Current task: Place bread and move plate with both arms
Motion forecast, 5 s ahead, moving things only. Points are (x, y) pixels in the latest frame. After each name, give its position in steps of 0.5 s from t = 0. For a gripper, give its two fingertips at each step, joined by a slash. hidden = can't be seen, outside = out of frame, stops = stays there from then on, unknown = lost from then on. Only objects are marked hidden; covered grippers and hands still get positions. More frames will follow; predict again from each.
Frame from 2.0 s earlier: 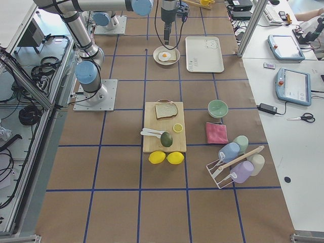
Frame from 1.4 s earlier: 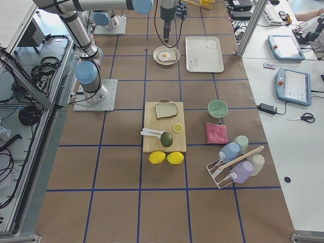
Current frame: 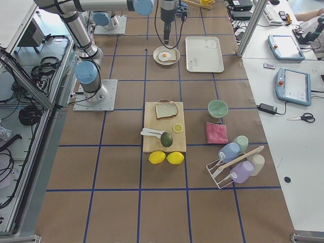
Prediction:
robot's right gripper: (168, 34)/(167, 44) (169, 34)/(167, 44) (170, 36)/(168, 46) (172, 42)/(171, 52) (177, 63)/(175, 72) (177, 83)/(176, 91) (176, 93)/(174, 100) (176, 99)/(174, 106) (174, 102)/(172, 108) (173, 103)/(171, 108) (172, 105)/(171, 107)

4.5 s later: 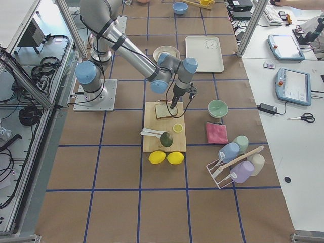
plain bread slice: (166, 110) (165, 112) (165, 113) (165, 109) (166, 103) (170, 86) (171, 70) (167, 57) (164, 46) (164, 48) (165, 50)
robot's right gripper: (173, 103)/(171, 108) (172, 106)/(172, 107) (171, 105)/(171, 106) (171, 98)/(171, 98) (171, 93)/(171, 93) (175, 77)/(174, 77) (174, 58)/(174, 58) (168, 40)/(168, 40) (166, 37)/(166, 37) (167, 39)/(167, 39) (167, 42)/(167, 42)

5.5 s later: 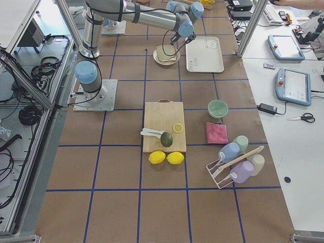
robot's left gripper: outside outside outside outside outside outside (162, 15)/(165, 20) (159, 32)/(162, 37) (160, 41)/(163, 46) (162, 45)/(163, 48) (164, 45)/(164, 46)
robot's right gripper: (171, 44)/(171, 44) (174, 43)/(174, 43) (173, 43)/(173, 43) (175, 41)/(172, 44) (182, 40)/(176, 48) (182, 47)/(180, 57) (177, 43)/(177, 52) (175, 37)/(174, 46) (174, 34)/(174, 44) stops

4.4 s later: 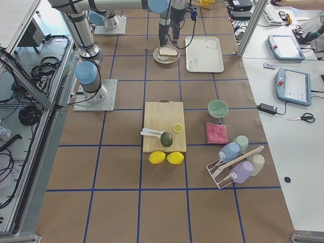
plain bread slice: (168, 52) (169, 51) (176, 48) (187, 43) (197, 41) (205, 46) (204, 48) stops
round cream plate: (167, 55) (167, 54) (174, 51) (185, 45) (196, 44) (204, 48) (204, 51) stops
robot's left gripper: (161, 44)/(163, 48) (163, 46)/(163, 47) (167, 42)/(167, 42) (176, 36)/(176, 36) (192, 35)/(193, 35) (197, 41)/(198, 41) (196, 44)/(196, 44) (196, 41)/(199, 42) (192, 27)/(198, 29) (179, 6)/(186, 9) outside

